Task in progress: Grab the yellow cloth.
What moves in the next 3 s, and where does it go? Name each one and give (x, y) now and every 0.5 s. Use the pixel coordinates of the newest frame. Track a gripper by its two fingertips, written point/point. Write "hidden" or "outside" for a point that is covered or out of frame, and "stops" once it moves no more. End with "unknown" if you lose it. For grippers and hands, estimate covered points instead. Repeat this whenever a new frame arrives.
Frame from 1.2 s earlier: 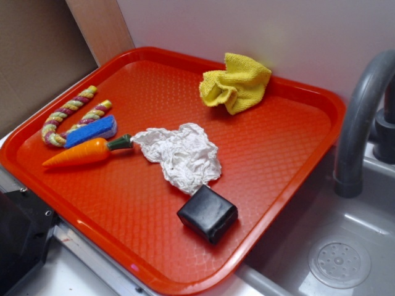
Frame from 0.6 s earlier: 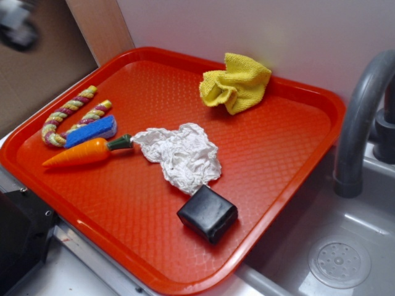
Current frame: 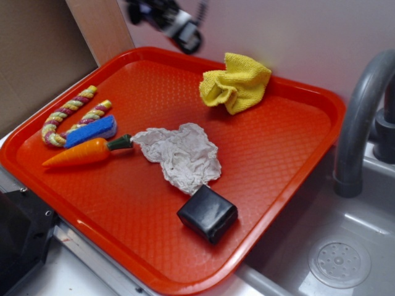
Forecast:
yellow cloth: (236, 83) (236, 83) (236, 83) (236, 83) (237, 83) (239, 82) (200, 59)
robot's right gripper: (170, 29)/(192, 44) (214, 71)/(231, 91) (203, 74)/(214, 96) (202, 77)/(215, 100) (211, 90)/(223, 109) (224, 101)/(229, 111) (195, 82)/(199, 87)

